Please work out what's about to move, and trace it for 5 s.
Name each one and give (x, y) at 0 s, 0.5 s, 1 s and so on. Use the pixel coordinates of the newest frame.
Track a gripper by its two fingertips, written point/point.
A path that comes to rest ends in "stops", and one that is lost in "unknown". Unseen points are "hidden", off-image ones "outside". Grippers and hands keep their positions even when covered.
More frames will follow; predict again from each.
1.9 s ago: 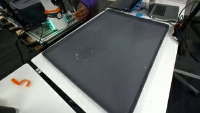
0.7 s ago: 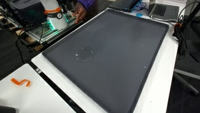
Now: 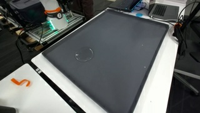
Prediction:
thin wooden stick: hidden hidden hidden hidden hidden hidden hidden hidden (92, 24) (92, 25) (91, 32)
gripper: (68, 10)/(70, 9) (68, 10)/(70, 9) (68, 10)/(70, 9) (71, 8)/(73, 7) (74, 6)/(75, 5) (74, 6)/(75, 5) (81, 2)/(82, 1) (88, 5)/(90, 5) (91, 17)/(94, 17) (92, 18)/(94, 18) (90, 28)/(92, 28)

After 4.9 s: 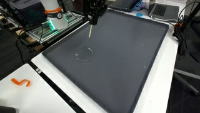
thin wooden stick: (91, 30) (90, 39) (91, 44) (92, 47) (91, 47) (92, 47) (91, 45) (90, 44) (86, 44) (83, 43) (83, 44)
gripper: (91, 25)/(93, 25) (91, 35)/(93, 35) (92, 40)/(94, 40) (92, 43)/(94, 43) (92, 44)/(94, 44) (91, 43)/(93, 42) (89, 42)/(91, 41) (87, 41)/(88, 39) (82, 42)/(84, 40) (78, 43)/(80, 41) (79, 44)/(80, 42)

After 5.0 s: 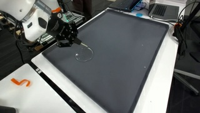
thin wooden stick: (83, 44) (85, 44) (86, 44) (87, 43) (88, 43) (85, 42) (82, 38) (80, 34) (81, 35) (82, 42) (84, 48)
gripper: (79, 44)/(80, 42) (80, 44)/(81, 42) (81, 44)/(82, 42) (83, 43)/(84, 41) (84, 42)/(85, 40) (82, 40)/(84, 38) (78, 35)/(80, 33) (78, 28)/(80, 27) (78, 29)/(80, 28) (80, 40)/(82, 39) (83, 46)/(85, 45)

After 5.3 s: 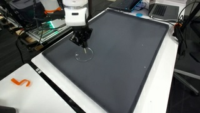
thin wooden stick: (85, 50) (85, 51) (86, 52) (86, 52) (86, 52) (86, 52) (86, 49) (88, 45) (90, 41) (92, 42) (93, 45)
gripper: (83, 48)/(85, 46) (84, 50)/(85, 48) (84, 50)/(86, 49) (84, 51)/(86, 49) (84, 50)/(85, 49) (84, 50)/(86, 49) (84, 47)/(86, 45) (85, 41)/(86, 40) (90, 36)/(92, 35) (92, 37)/(94, 37) (94, 41)/(96, 41)

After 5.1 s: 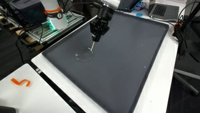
thin wooden stick: (93, 45) (93, 49) (91, 51) (89, 51) (87, 52) (85, 53) (87, 53) (89, 50) (93, 49) (95, 47) (97, 47)
gripper: (94, 41)/(96, 41) (95, 45)/(96, 45) (93, 47)/(95, 47) (91, 47)/(93, 48) (90, 48)/(91, 48) (87, 49)/(89, 49) (86, 50)/(88, 49) (87, 48)/(89, 47) (90, 48)/(91, 46) (92, 47)/(93, 45) (92, 48)/(93, 46)

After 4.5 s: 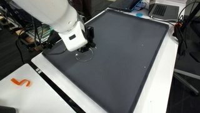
thin wooden stick: (95, 47) (97, 47) (98, 47) (100, 47) (102, 47) (103, 47) (102, 47) (97, 46) (89, 43) (85, 38) (85, 38)
gripper: (92, 47)/(93, 45) (92, 48)/(93, 46) (94, 49)/(95, 47) (96, 48)/(97, 46) (98, 48)/(99, 46) (99, 48)/(100, 46) (100, 47)/(101, 45) (94, 45)/(96, 43) (87, 40)/(88, 39) (83, 35)/(85, 34) (83, 34)/(85, 33)

